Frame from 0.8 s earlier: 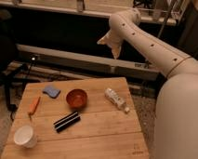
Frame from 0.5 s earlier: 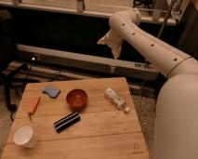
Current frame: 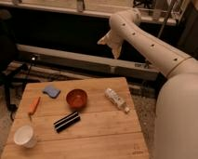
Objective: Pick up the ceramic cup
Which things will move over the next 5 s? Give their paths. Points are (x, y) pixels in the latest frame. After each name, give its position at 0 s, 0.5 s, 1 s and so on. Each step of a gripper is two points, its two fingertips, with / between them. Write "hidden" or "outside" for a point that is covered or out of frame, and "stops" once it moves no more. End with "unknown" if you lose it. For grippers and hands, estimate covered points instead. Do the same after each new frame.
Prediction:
robot's right gripper: (112, 58)/(96, 44) (112, 58)/(96, 45) (112, 58)/(96, 45) (112, 58)/(96, 45) (106, 61)/(88, 49) (84, 76)/(61, 73) (72, 86)/(49, 93) (70, 87)/(47, 95) (55, 92)/(30, 105) (39, 109)/(14, 130) (32, 120)/(8, 142)

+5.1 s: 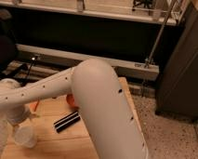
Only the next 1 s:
robot's right gripper: (33, 120)/(9, 141) (43, 119)/(20, 137) (39, 127)/(20, 143)

